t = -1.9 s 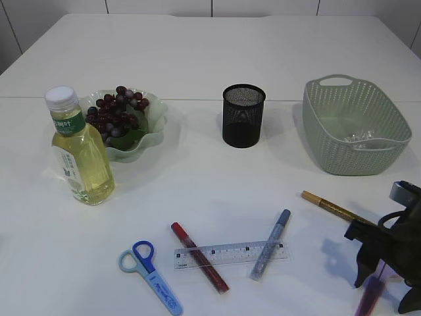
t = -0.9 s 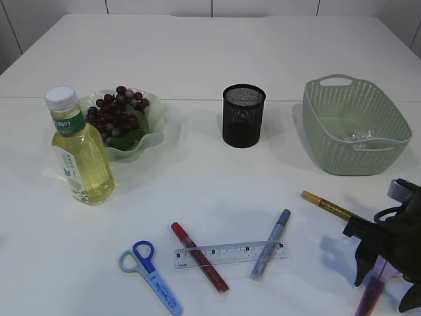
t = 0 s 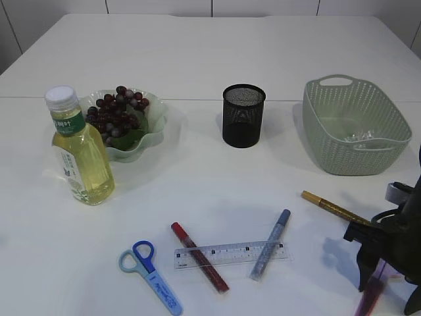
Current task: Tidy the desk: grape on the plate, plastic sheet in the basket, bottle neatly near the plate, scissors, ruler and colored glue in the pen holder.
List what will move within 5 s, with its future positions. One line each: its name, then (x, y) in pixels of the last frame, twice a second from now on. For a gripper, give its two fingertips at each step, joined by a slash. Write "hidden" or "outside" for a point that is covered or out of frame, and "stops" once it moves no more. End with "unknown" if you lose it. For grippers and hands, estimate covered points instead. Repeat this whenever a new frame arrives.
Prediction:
pink scissors: (376, 285) (376, 285) (379, 287) (390, 287) (397, 286) (400, 285) (399, 284) (397, 284) (395, 284) stops
robot's right gripper: (366, 291)/(405, 310) (365, 290)/(404, 310) (367, 292)/(401, 309) (381, 297)/(397, 304) (395, 299)/(411, 302) (401, 298)/(417, 299) (398, 299)/(412, 296) (392, 298)/(407, 294) (389, 295)/(405, 292) stops

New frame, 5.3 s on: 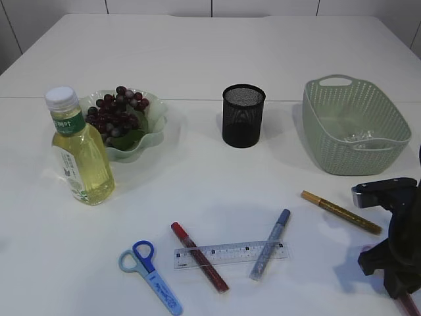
pink scissors: (395, 282) (374, 275) (349, 250) (312, 168) (276, 86) (259, 70) (243, 55) (245, 63) (247, 72) (246, 81) (239, 111)
robot's right gripper: (393, 293)/(406, 289) (391, 286)/(404, 281) (352, 274)/(364, 266) (303, 176)/(315, 170) (271, 98)/(283, 94) (243, 61)/(255, 57) (238, 61)/(249, 58) (241, 70)/(250, 67) (241, 74)/(251, 71) (241, 80)/(252, 76) (239, 83)/(255, 79)

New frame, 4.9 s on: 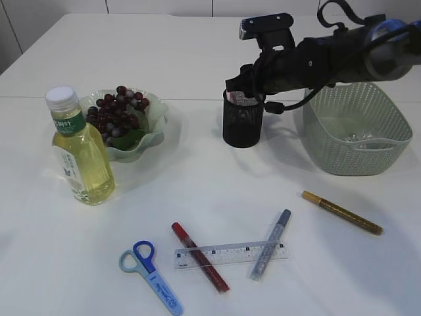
robot's right gripper: (239, 85)/(255, 80) (243, 79)/(261, 76) (242, 94)/(262, 93) (247, 84)/(268, 83) (284, 114)/(308, 112) (205, 182)/(232, 174) (164, 224)/(195, 213) (127, 269)/(155, 248) (143, 301)/(167, 280) (141, 313)/(165, 293) (143, 305)/(166, 286)

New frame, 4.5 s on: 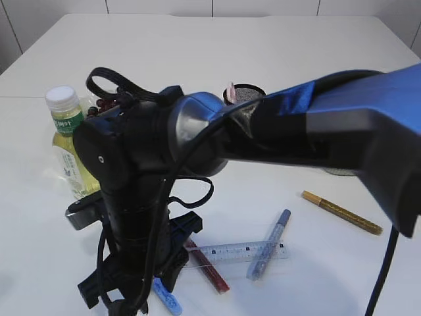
robot's right gripper: (141, 313)/(165, 293) (143, 306)/(166, 286) (148, 306)/(170, 287) (150, 307)/(172, 287) (150, 307)/(172, 288) (153, 306)/(170, 290) (152, 306)/(170, 290) stops

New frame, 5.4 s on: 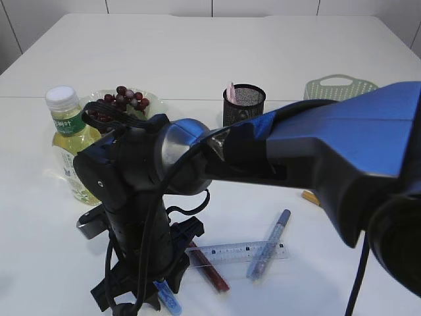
blue scissors: (151, 276) (151, 276) (151, 277) (145, 272) (142, 271) (136, 261) (126, 239) (128, 207) (142, 172) (145, 149) (139, 129)
robot's right gripper: (152, 309)/(170, 293) (154, 311)/(171, 296) (156, 309)/(168, 299) (153, 304)/(163, 295) (149, 301)/(159, 292) (143, 292)/(154, 283) (132, 269)/(144, 260) (131, 240)/(143, 232) (147, 207)/(159, 199) (160, 178)/(171, 171) (151, 160)/(163, 153)

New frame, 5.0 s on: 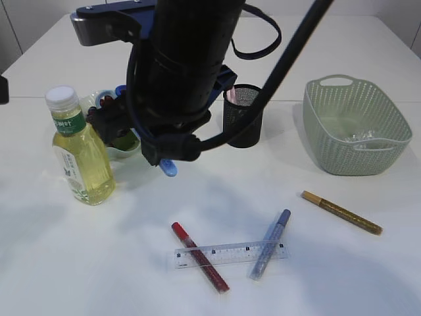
blue scissors: (139, 128) (135, 121) (153, 105) (140, 106) (130, 108) stops
robot's left gripper: outside (29, 113)/(60, 87) (51, 103)/(79, 74) (83, 92)/(107, 62) (102, 92)/(124, 63) (112, 82)/(133, 53) (112, 82)/(133, 54) (121, 83)/(142, 56) (127, 88)/(145, 66) (132, 82)/(139, 73) (135, 78)/(137, 75)
robot's right gripper: (150, 159)/(162, 152) (148, 153)/(160, 146) (164, 134)/(176, 130) (150, 137)/(162, 133) (139, 138)/(151, 135) (136, 138)/(149, 135) (140, 135)/(152, 133) stops

